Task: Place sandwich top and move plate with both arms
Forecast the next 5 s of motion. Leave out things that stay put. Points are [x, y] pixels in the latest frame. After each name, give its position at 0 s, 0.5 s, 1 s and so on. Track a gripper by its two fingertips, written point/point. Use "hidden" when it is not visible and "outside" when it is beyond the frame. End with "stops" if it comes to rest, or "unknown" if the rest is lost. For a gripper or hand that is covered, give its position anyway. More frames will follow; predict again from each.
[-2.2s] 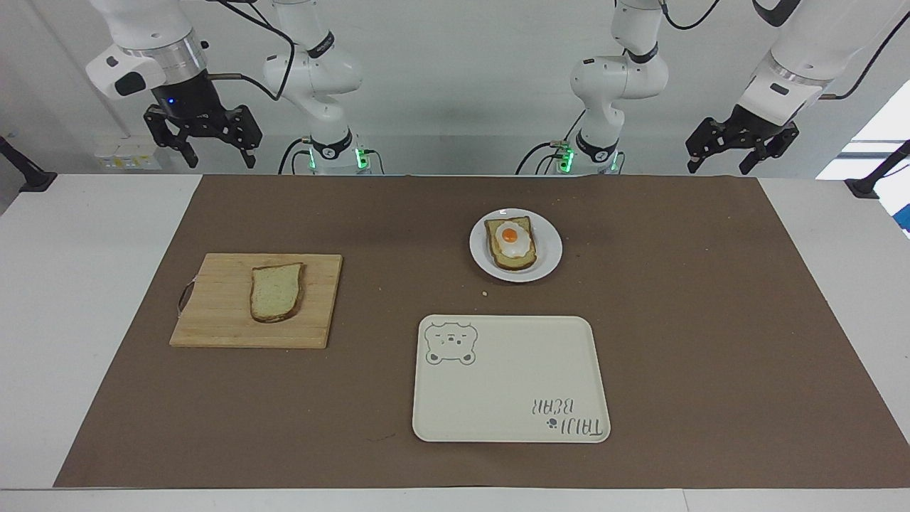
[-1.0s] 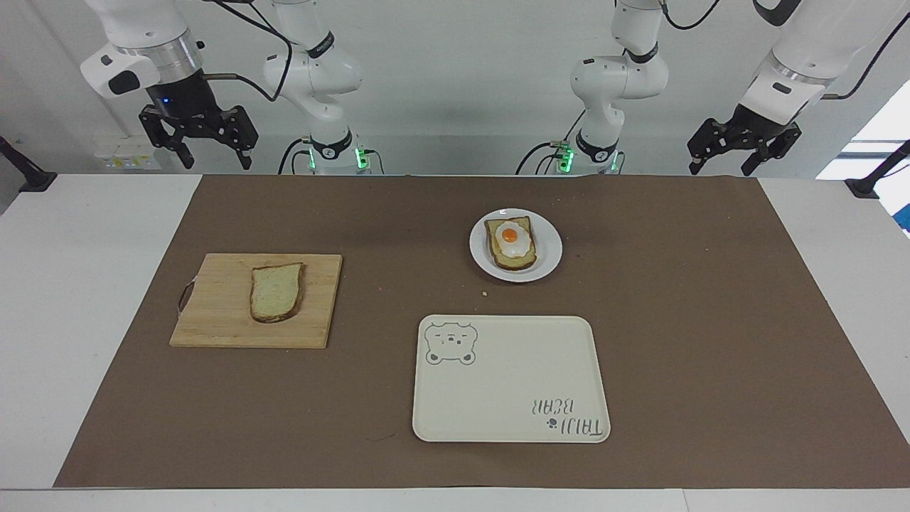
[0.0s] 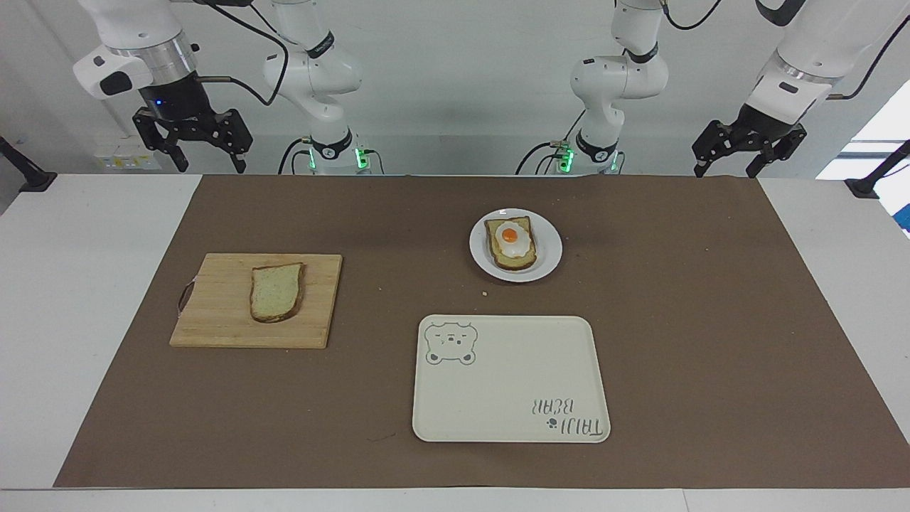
robot's right gripper: [186, 168]/[240, 170] [186, 168]/[240, 170] [188, 170]/[241, 172] [182, 164]/[235, 166] [190, 168]/[241, 170] [208, 206]/[255, 201] [217, 250]/[260, 243] [220, 279]/[261, 271] [232, 301]/[271, 289] [240, 300]/[276, 288] [247, 294]/[274, 284]

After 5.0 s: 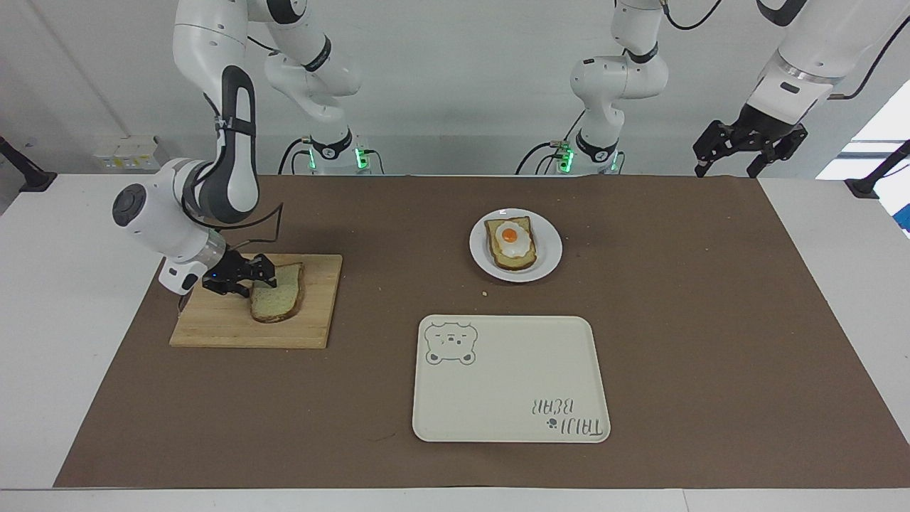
plain bread slice: [276, 292] [279, 291] [281, 290] [279, 281] [293, 257] [344, 246] [405, 242] [456, 232] [492, 226] [517, 225] [521, 235]
robot's left gripper: [702, 173]/[750, 173] [702, 173]/[750, 173] [702, 173]/[750, 173] [702, 173]/[750, 173] [702, 173]/[750, 173] [702, 173]/[750, 173] [701, 173]/[749, 173] [695, 173]/[743, 174] [688, 173]/[734, 176] [684, 170]/[727, 176] [682, 174]/[716, 190]
robot's right gripper: [247, 294]/[274, 284] [256, 291]/[263, 289] [260, 288]/[262, 287] [256, 276]/[258, 276] [268, 251]/[270, 251] [319, 242]/[321, 242] [379, 240]/[381, 239] [433, 224]/[435, 223] [477, 213]/[479, 212] [494, 220]/[496, 220] [498, 232]/[500, 232]

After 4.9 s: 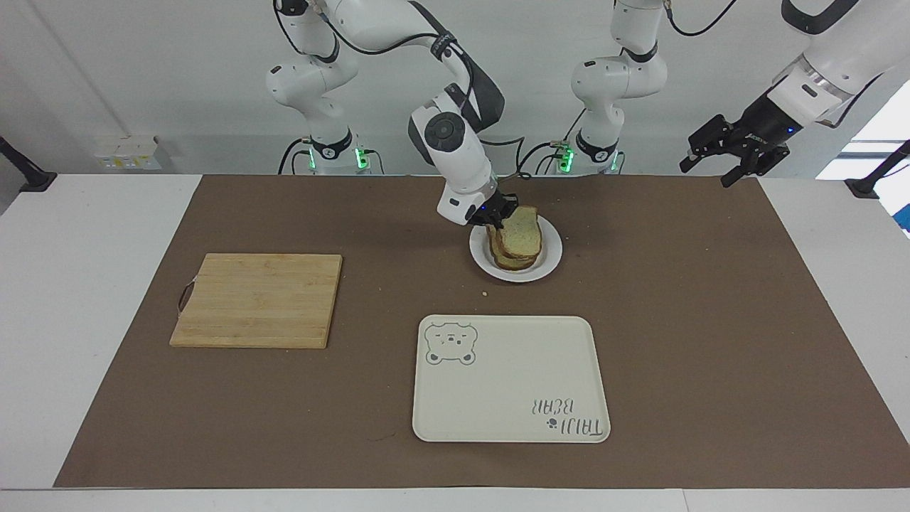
plain bread slice: [520, 232] [522, 243] [519, 243] [519, 243] [519, 243] [519, 243] [521, 244] [525, 247] [533, 272] [533, 313] [527, 355]
white round plate: [515, 245] [515, 245] [515, 245] [515, 245] [515, 245] [515, 245] [517, 246] [522, 250] [529, 274] [530, 314] [526, 356]
toast with fried egg: [512, 243] [512, 243] [512, 243] [512, 243] [512, 243] [512, 243] [514, 244] [518, 247] [525, 271] [525, 310] [520, 352]
robot's left gripper: [685, 169]/[723, 183] [671, 188]/[700, 208] [650, 209]/[677, 227] [589, 232]/[613, 248] [560, 240]/[577, 252] [546, 239]/[557, 249] [541, 245]/[543, 246] [551, 249]/[552, 250] [562, 271]/[563, 272] [568, 307]/[569, 308] [561, 348]/[562, 348]
robot's right gripper: [498, 227]/[500, 227] [500, 239]/[502, 238] [478, 250]/[506, 242] [420, 258]/[462, 249] [362, 230]/[406, 226] [284, 203]/[329, 201] [235, 199]/[281, 198] [203, 195]/[252, 198] [172, 171]/[225, 176] stops

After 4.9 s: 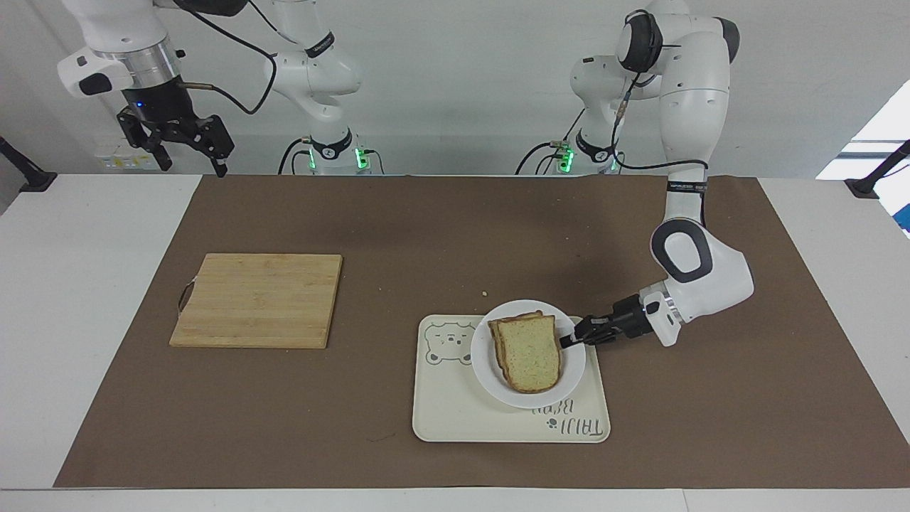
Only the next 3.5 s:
plain bread slice: [529, 353] [518, 367] stops
toast with fried egg: [522, 350] [512, 364] stops
robot's left gripper: [564, 343]/[564, 344] [551, 358]/[553, 358] [565, 358]/[583, 366] [598, 343]/[626, 348] [652, 298]/[693, 299] [691, 223]/[738, 223] [704, 189]/[753, 188] [703, 190]/[752, 190]

